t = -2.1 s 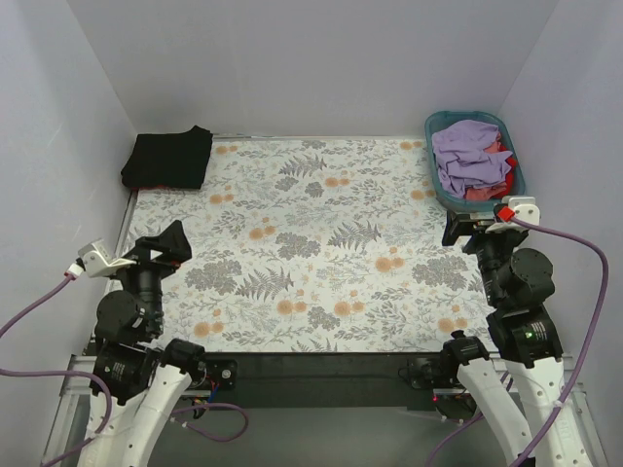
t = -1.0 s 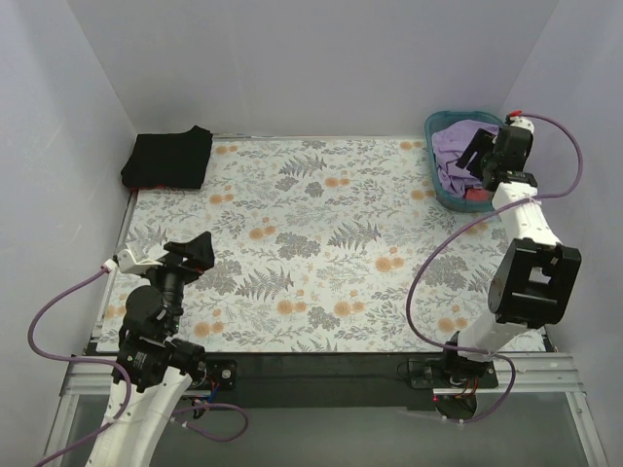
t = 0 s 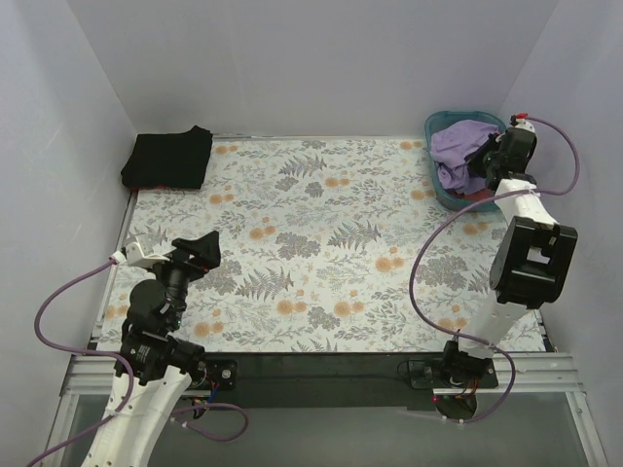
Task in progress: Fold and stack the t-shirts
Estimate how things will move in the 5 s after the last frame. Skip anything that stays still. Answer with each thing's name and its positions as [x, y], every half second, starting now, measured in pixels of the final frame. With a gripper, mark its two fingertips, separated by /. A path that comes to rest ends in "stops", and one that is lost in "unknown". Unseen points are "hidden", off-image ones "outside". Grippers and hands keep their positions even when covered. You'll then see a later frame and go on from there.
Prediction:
purple t-shirt: [466, 156] [464, 151] [371, 218] [336, 245] [336, 245] [336, 245] [336, 245] [335, 246] [333, 247] [328, 241] [326, 239]
robot's left gripper: [205, 245]/[208, 224] [205, 245]/[209, 224] [208, 246]/[212, 225] [223, 252]/[232, 228] [238, 258]/[253, 236] [238, 255]/[253, 234] [238, 254]/[253, 234] [238, 255]/[253, 234] [238, 255]/[253, 235] [240, 258]/[255, 237] [250, 254]/[265, 232]
robot's right gripper: [469, 156]/[469, 156] [448, 121]/[448, 121] [314, 204]/[316, 202] [297, 247]/[311, 234] [357, 256]/[370, 258] [364, 233]/[376, 239] [367, 236]/[376, 242] [366, 226]/[366, 226] [316, 177]/[316, 177] [282, 157]/[292, 158] [340, 215]/[354, 216]

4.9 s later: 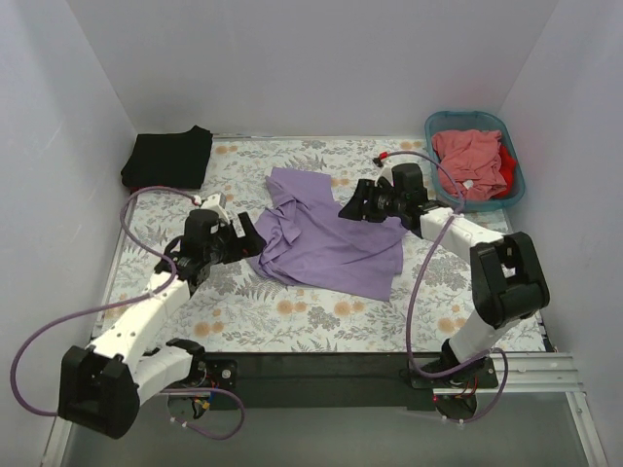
purple t-shirt: [326, 239] [325, 239] [325, 239] [325, 239] [325, 239] [325, 239] [311, 240] [311, 236] [311, 218] stops
robot's left gripper: [249, 256]/[264, 234] [284, 234]/[298, 220] [292, 241]/[308, 235] [291, 233]/[307, 229] [295, 231]/[301, 230] [279, 218]/[279, 218] [188, 255]/[188, 255] [203, 257]/[203, 257] [208, 253]/[208, 253] [212, 248]/[212, 248] [212, 245]/[212, 245]
robot's right gripper: [339, 213]/[353, 214] [363, 262]/[380, 260] [365, 268]/[381, 266] [364, 269]/[380, 266] [363, 270]/[379, 268] [363, 270]/[379, 268] [382, 261]/[398, 263] [350, 250]/[364, 249] [343, 191]/[358, 191] [395, 231]/[417, 234] [396, 236]/[414, 238]

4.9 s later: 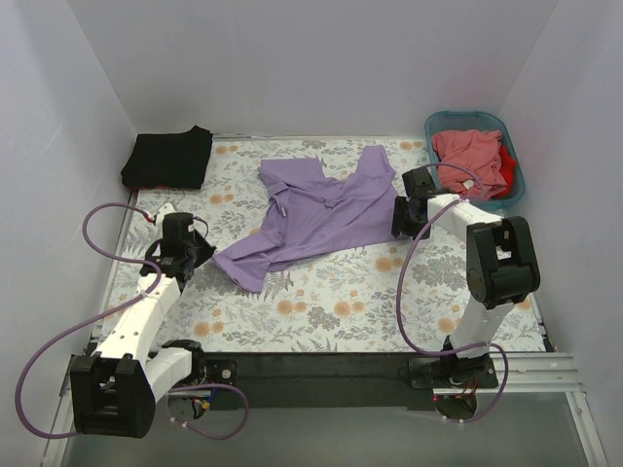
purple t-shirt: [312, 214] [312, 214] [312, 214] [311, 209] [315, 168] [313, 198] [307, 257] [312, 283] [316, 282] stops
robot's left gripper: [212, 245]/[212, 245] [212, 245]/[212, 245] [213, 245]/[213, 245] [211, 228]/[211, 228] [127, 102]/[127, 102] [20, 113]/[20, 113] [179, 103]/[179, 103] [228, 182]/[228, 182] [228, 173]/[228, 173] [222, 174]/[222, 174] [213, 180]/[213, 180]
robot's right gripper: [396, 235]/[414, 237] [399, 233]/[413, 235] [401, 231]/[408, 232] [407, 214]/[407, 214] [468, 120]/[468, 120] [516, 142]/[516, 142] [443, 162]/[443, 162] [418, 200]/[418, 200] [419, 182]/[419, 182] [418, 185]/[418, 185] [423, 194]/[423, 194]

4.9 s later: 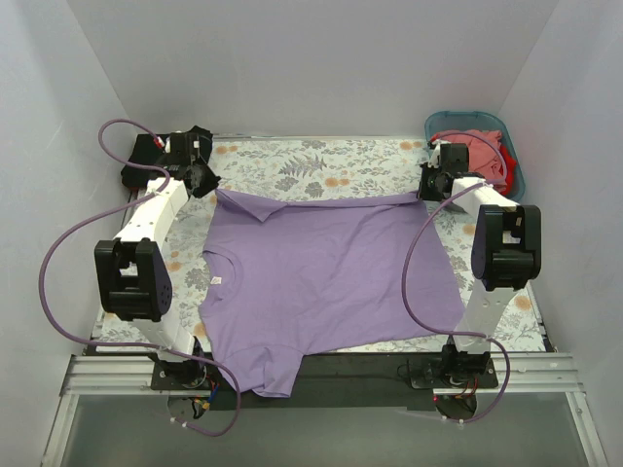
purple t-shirt: [320, 282] [320, 283] [320, 286] [321, 291] [323, 294] stops
robot's left gripper: [218, 183]/[218, 183] [210, 186]/[210, 186] [209, 194]/[209, 194] [209, 215]/[209, 215] [210, 234]/[210, 234] [217, 257]/[217, 257] [223, 261]/[223, 261] [226, 258]/[226, 258] [226, 240]/[226, 240] stops
robot's right gripper: [420, 194]/[420, 194] [424, 196]/[424, 196] [426, 206]/[426, 206] [430, 226]/[430, 226] [437, 230]/[437, 230] [435, 240]/[435, 240] [431, 234]/[443, 237] [354, 239]/[366, 234] [281, 254]/[287, 245] [262, 270]/[266, 261] [263, 275]/[267, 267]

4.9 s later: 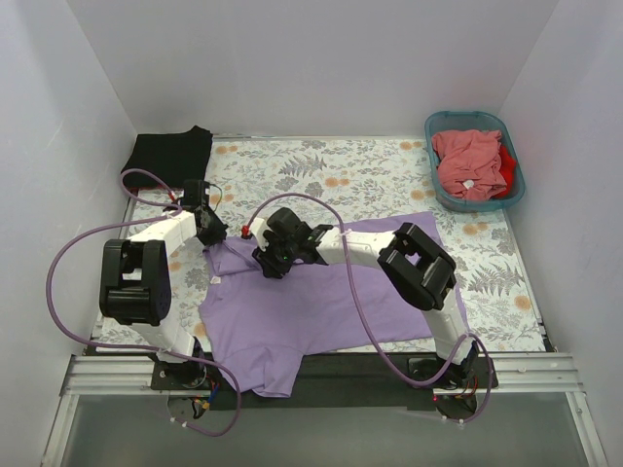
robot's left gripper: [226, 236]/[226, 236] [226, 235]/[226, 235] [220, 227]/[220, 227] [222, 258]/[222, 258] [229, 285]/[229, 285] [236, 300]/[236, 299] [231, 304]/[235, 290] [216, 267]/[219, 256] [211, 246]/[213, 237] [205, 245]/[205, 245] [197, 245]/[197, 245]
robot's right gripper: [264, 275]/[268, 267] [265, 270]/[265, 269] [267, 270]/[267, 270] [279, 281]/[279, 281] [289, 283]/[289, 283] [294, 287]/[294, 287] [298, 287]/[300, 281] [347, 233]/[358, 226] [383, 227]/[394, 226] [398, 231]/[409, 232] [399, 230]/[410, 232]

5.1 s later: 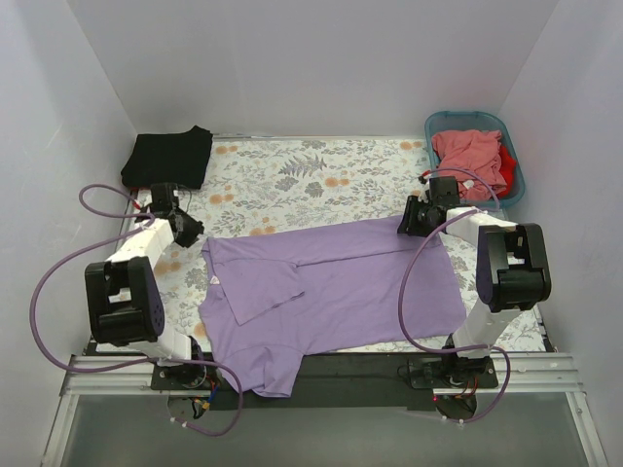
purple t-shirt: [324, 296] [324, 296] [324, 296] [315, 289] [309, 285] [308, 283] [307, 282] [308, 273] [310, 257] [312, 241] [311, 242]
robot's left gripper: [201, 235]/[201, 230] [213, 240]/[214, 236] [211, 246]/[212, 241] [201, 235]/[201, 235] [199, 228]/[199, 226] [199, 227]/[199, 225] [197, 231]/[200, 219] [211, 230]/[217, 217] [227, 238]/[232, 227] [236, 201]/[242, 189] [220, 205]/[228, 187]
robot's right gripper: [399, 230]/[410, 232] [399, 230]/[410, 232] [398, 230]/[409, 232] [395, 229]/[406, 232] [399, 214]/[409, 216] [413, 215]/[420, 217] [412, 201]/[421, 203] [389, 222]/[400, 223] [393, 215]/[403, 216] [397, 177]/[407, 178] [396, 185]/[408, 185]

